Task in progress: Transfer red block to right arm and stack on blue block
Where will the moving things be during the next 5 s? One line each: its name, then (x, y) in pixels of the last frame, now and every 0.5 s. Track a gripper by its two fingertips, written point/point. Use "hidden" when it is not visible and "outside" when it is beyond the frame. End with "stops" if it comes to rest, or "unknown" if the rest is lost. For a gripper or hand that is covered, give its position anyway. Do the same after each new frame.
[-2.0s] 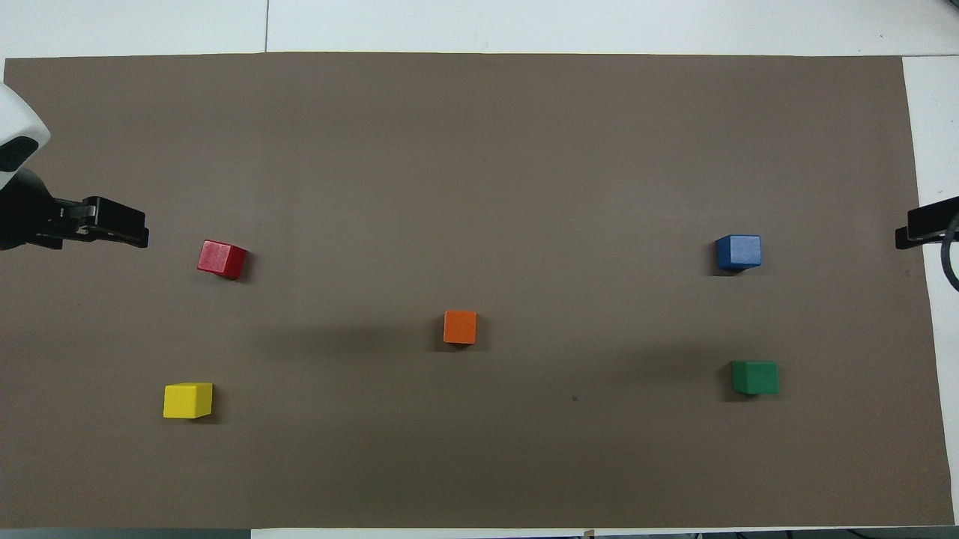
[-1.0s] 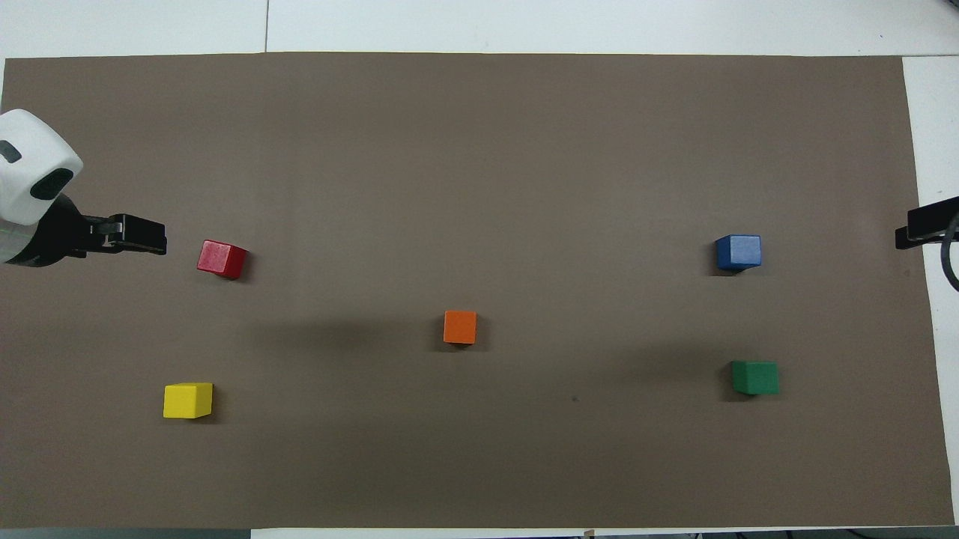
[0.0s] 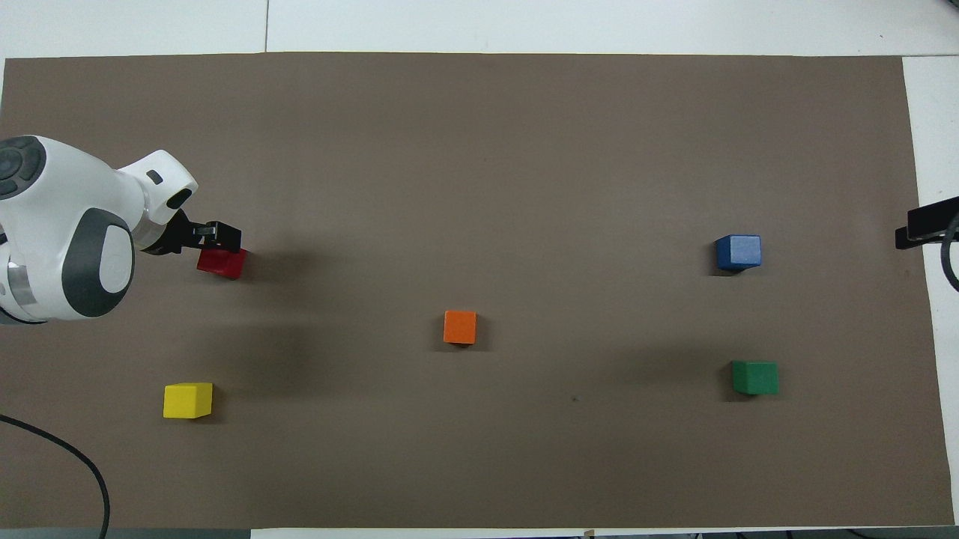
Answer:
red block: (222, 259) (222, 259) (223, 259) (244, 257) (313, 273) (368, 281) (433, 279) (502, 283) (533, 294) (536, 299) (554, 301)
robot's left gripper: (235, 246)/(181, 246) (244, 257)/(192, 257) (240, 260)/(211, 263) (247, 245)/(218, 262) (320, 247)/(295, 279) (396, 267)/(375, 307) (448, 252)/(437, 297) (522, 252)/(523, 298) (540, 271)/(549, 315) (542, 275)/(553, 318) (549, 275)/(561, 319)
robot's right gripper: outside/(904, 239) outside/(904, 239) outside/(904, 239) outside/(904, 239) outside/(904, 239) outside/(904, 239) outside/(904, 239) outside/(887, 241) (863, 232)/(836, 223) (761, 236)/(781, 233) (703, 255)/(756, 254)

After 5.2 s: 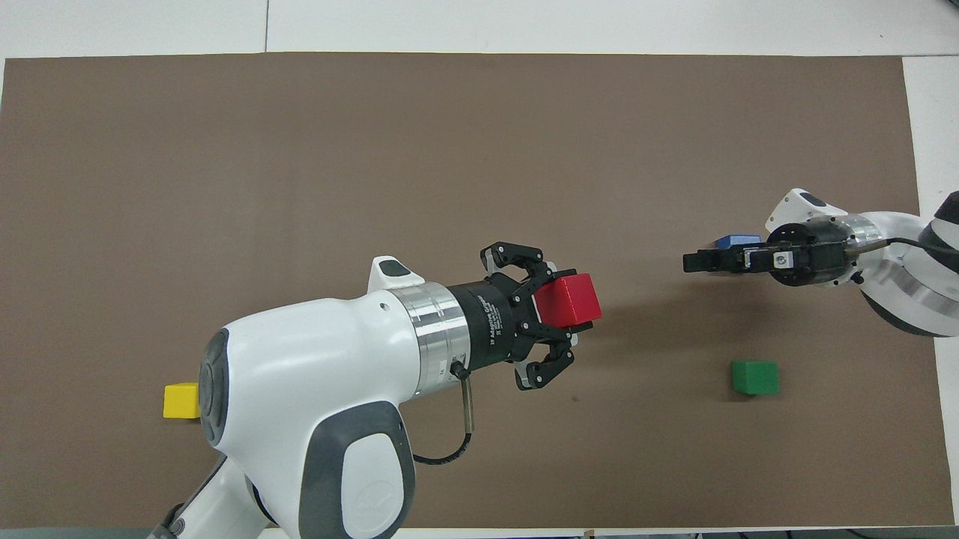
red block: (568, 301) (628, 304) (638, 286) (655, 290) (662, 300) (662, 307) (650, 301) (646, 298) (645, 297) (644, 297) (641, 278)
robot's left gripper: (572, 274)/(586, 320) (633, 273)/(649, 321) (644, 258)/(652, 303) (660, 263)/(666, 308) (673, 279)/(678, 324) (671, 281)/(675, 326) (654, 276)/(658, 320) (654, 275)/(658, 319) (652, 273)/(657, 317) (652, 272)/(656, 316) (637, 243)/(646, 323)
robot's right gripper: (686, 262)/(747, 261) (639, 272)/(698, 271) (616, 285)/(678, 285) (616, 285)/(677, 286) (607, 286)/(663, 287) (604, 287)/(657, 287) (603, 288)/(655, 288) (603, 288)/(655, 288) (605, 284)/(643, 284) (605, 284)/(640, 283) (603, 272)/(635, 268)

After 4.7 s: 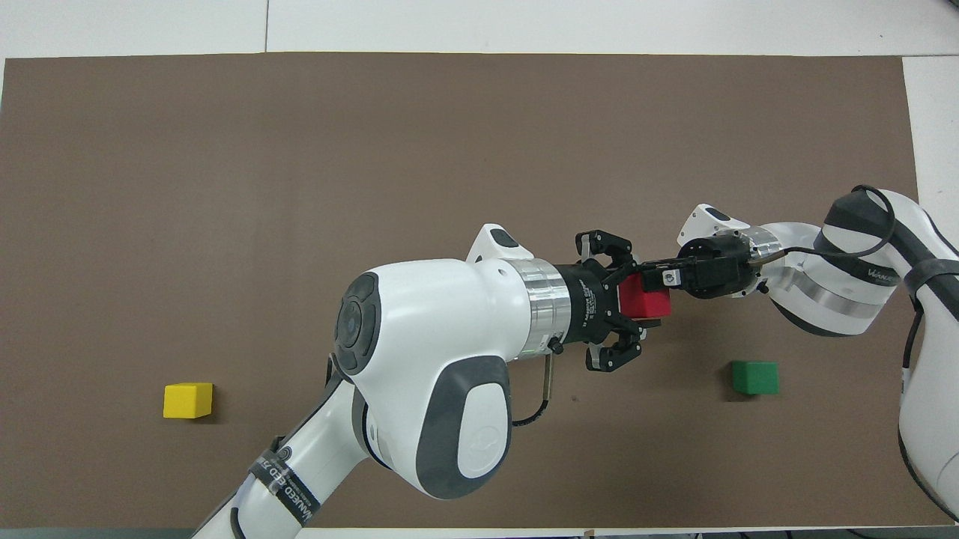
red block: (644, 295) (640, 261) (714, 209) (753, 220) (760, 231) (758, 234) (759, 236) (757, 241) stops
robot's left gripper: (651, 268)/(656, 317) (593, 222)/(604, 308) (398, 142)/(425, 217) (268, 126)/(283, 200) (202, 195)/(159, 244) (184, 270)/(113, 292) (160, 305)/(82, 310) (156, 301)/(78, 302) (158, 296)/(80, 296) (153, 295)/(74, 296) (142, 283)/(65, 287)
robot's right gripper: (604, 283)/(639, 281) (605, 250)/(632, 242) (685, 200)/(690, 181) (765, 216)/(740, 202) (781, 223)/(742, 220) (773, 225)/(736, 223) (772, 228)/(738, 223) (766, 235)/(733, 228) stops

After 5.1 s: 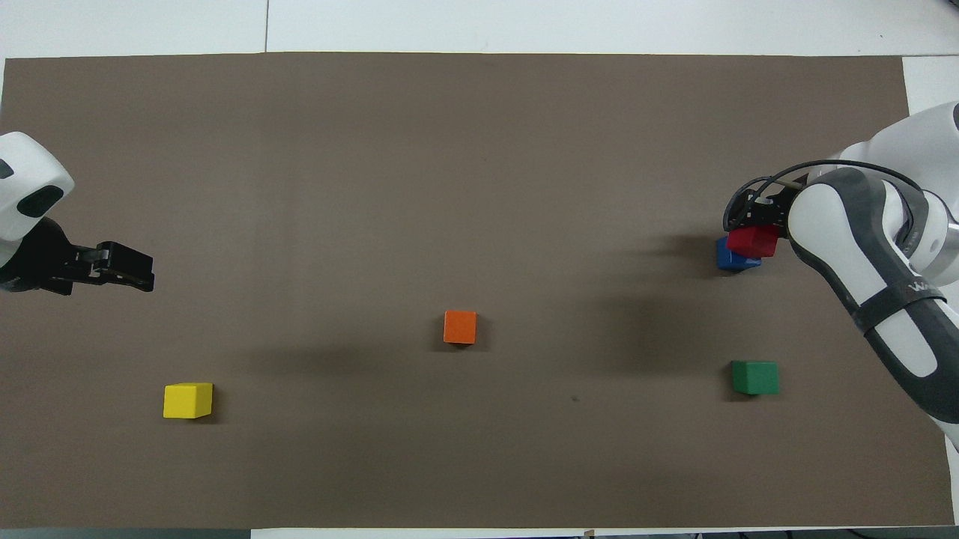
robot's right gripper: (760, 235)/(729, 225) (763, 235)/(732, 225) (765, 235)/(735, 225) (763, 235)/(733, 225) (763, 235)/(732, 226) (763, 235)/(732, 226) (763, 236)/(732, 226) (762, 244)/(726, 232) (760, 244)/(720, 232) (752, 244)/(703, 232) (757, 245)/(707, 234)

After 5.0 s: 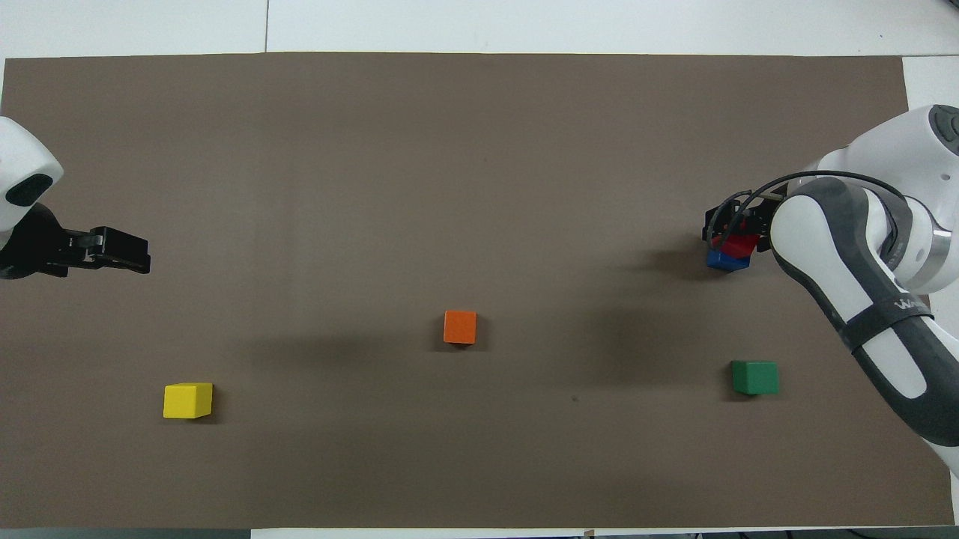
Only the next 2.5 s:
robot's right gripper: (758, 245)/(707, 234) (781, 234)/(727, 223) (860, 217)/(795, 211) outside/(883, 241) outside/(899, 235) outside/(903, 236)

